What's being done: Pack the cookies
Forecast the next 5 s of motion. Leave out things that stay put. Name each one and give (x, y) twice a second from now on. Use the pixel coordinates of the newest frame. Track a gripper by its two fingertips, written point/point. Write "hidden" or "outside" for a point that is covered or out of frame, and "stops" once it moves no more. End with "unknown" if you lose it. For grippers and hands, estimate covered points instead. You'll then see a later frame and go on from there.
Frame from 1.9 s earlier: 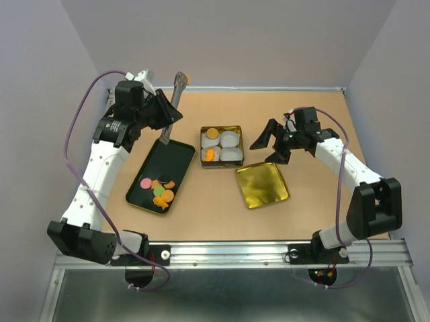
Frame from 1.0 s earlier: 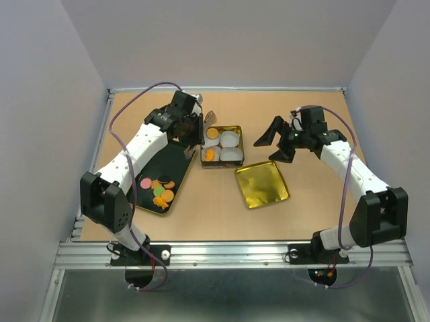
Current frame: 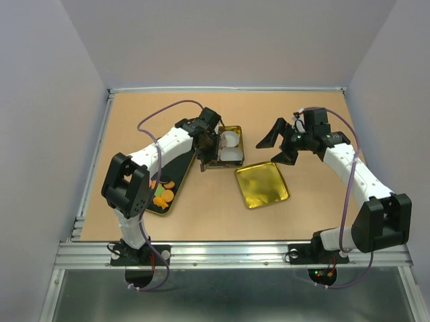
metal tongs: (212, 152) (217, 150) (219, 147) (220, 147) (220, 147) (216, 137) (187, 149) (173, 171) (171, 185) (164, 189) (158, 185)
robot's left gripper: (211, 161)/(216, 162) (215, 157)/(220, 157) (217, 157)/(222, 158) (216, 157)/(222, 158) (215, 157)/(223, 158) (212, 146)/(220, 146) (185, 154)/(192, 154) (171, 175)/(177, 175) (169, 194)/(177, 193) (161, 199)/(171, 196) (152, 196)/(162, 193)
robot's right gripper: (257, 146)/(270, 159) (258, 147)/(272, 160) (258, 147)/(272, 160) (259, 148)/(273, 160) (258, 148)/(273, 160) (258, 148)/(272, 160) (258, 149)/(272, 161) (257, 156)/(271, 168) (257, 163)/(271, 175) stops

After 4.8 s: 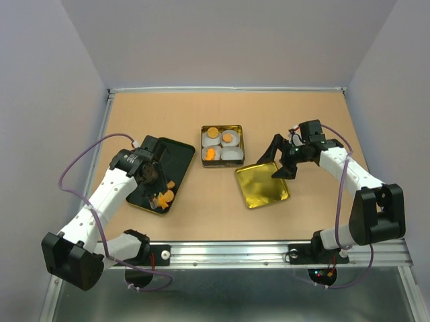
metal tongs: (159, 185) (158, 185) (159, 185) (160, 186) (161, 186) (161, 188) (162, 179) (169, 161) (193, 149) (213, 151) (221, 158)
robot's left gripper: (153, 196)/(163, 193) (152, 196)/(164, 194) (154, 197)/(166, 195) (156, 198)/(168, 196) (156, 198)/(169, 196) (157, 199)/(168, 197) (159, 193)/(169, 191) (164, 175)/(174, 173) (188, 157)/(197, 157) (208, 157)/(216, 158) (216, 169)/(224, 170)

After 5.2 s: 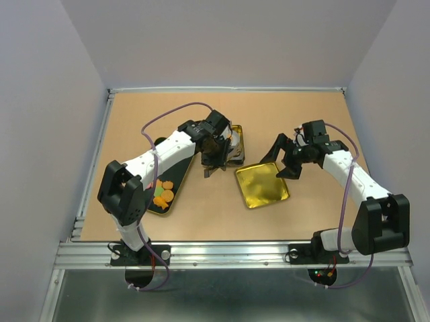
metal tongs: (222, 160) (225, 161) (223, 163) (221, 162) (219, 158) (182, 141) (145, 131) (136, 129) (134, 121) (138, 126) (138, 127)
robot's left gripper: (217, 168)/(225, 169) (219, 168)/(227, 170) (216, 168)/(225, 170) (214, 167)/(224, 168) (210, 166)/(222, 168) (183, 148)/(196, 147) (138, 142)/(151, 138) (131, 144)/(142, 140) (130, 136)/(140, 132) (135, 138)/(144, 134) (137, 140)/(148, 135)

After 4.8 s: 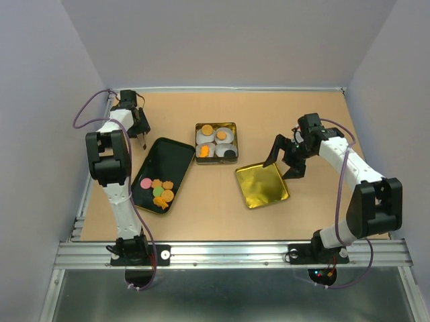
snowman tin lid with gold inside: (262, 184) (262, 184) (262, 184) (262, 184) (262, 184) (262, 184) (261, 185) (258, 186) (259, 172) (269, 134) (281, 80)
robot's left gripper: (136, 137)/(146, 133) (134, 143)/(151, 136) (131, 142)/(149, 134) (134, 129)/(152, 118) (157, 137)/(175, 129) (155, 158)/(173, 152) (155, 163)/(173, 158) (155, 167)/(173, 162) (157, 169)/(175, 163) (164, 139)/(181, 133) (192, 106)/(202, 99)
robot's right gripper: (263, 166)/(281, 178) (264, 166)/(281, 178) (264, 166)/(282, 177) (246, 175)/(266, 179) (238, 189)/(258, 187) (233, 192)/(250, 189) (238, 191)/(248, 189) (239, 192)/(239, 192) (237, 186)/(237, 186) (240, 136)/(240, 136) (276, 63)/(276, 63)

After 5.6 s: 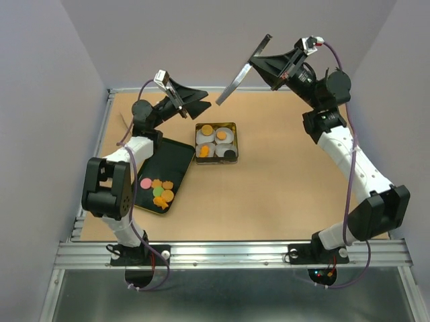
snowman tin lid with gold inside: (244, 70) (243, 62) (238, 62) (230, 67) (228, 72) (224, 78) (217, 86) (215, 97) (216, 111) (216, 122) (214, 132)
robot's left gripper: (210, 102)/(207, 92) (213, 97)/(205, 82) (210, 79)/(198, 63) (219, 78)/(209, 63) (216, 72)/(212, 67) (205, 70)/(204, 69) (199, 81)/(199, 81) (202, 99)/(201, 93) (201, 119)/(206, 109) (199, 125)/(207, 115) (199, 132)/(207, 122)
robot's right gripper: (252, 54)/(252, 54) (265, 49)/(265, 49) (255, 53)/(255, 53) (247, 57)/(247, 57) (246, 65)/(246, 65) (251, 76)/(236, 89) (237, 90)/(235, 94) (234, 95)/(234, 98) (233, 101)/(233, 103) (231, 119)/(231, 121) (229, 131)/(230, 133)

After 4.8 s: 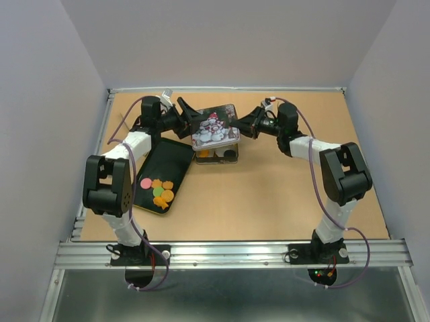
snowman tin lid with gold inside: (214, 127) (214, 140) (214, 139) (214, 138) (214, 140) (214, 140) (213, 141) (207, 145) stops
robot's left gripper: (199, 129)/(206, 118) (198, 140)/(207, 130) (199, 137)/(209, 128) (197, 127)/(208, 119) (195, 131)/(207, 124) (192, 136)/(205, 129) (194, 128)/(207, 121) (198, 128)/(210, 121) (201, 127)/(213, 121) stops
robot's right gripper: (229, 126)/(230, 128) (229, 139)/(229, 141) (229, 141)/(230, 143) (227, 145)/(230, 151) (227, 141)/(231, 147) (229, 136)/(233, 143) (232, 130)/(236, 137) (232, 127)/(236, 134) (228, 132)/(233, 138) (224, 140)/(229, 145) (224, 138)/(229, 143)

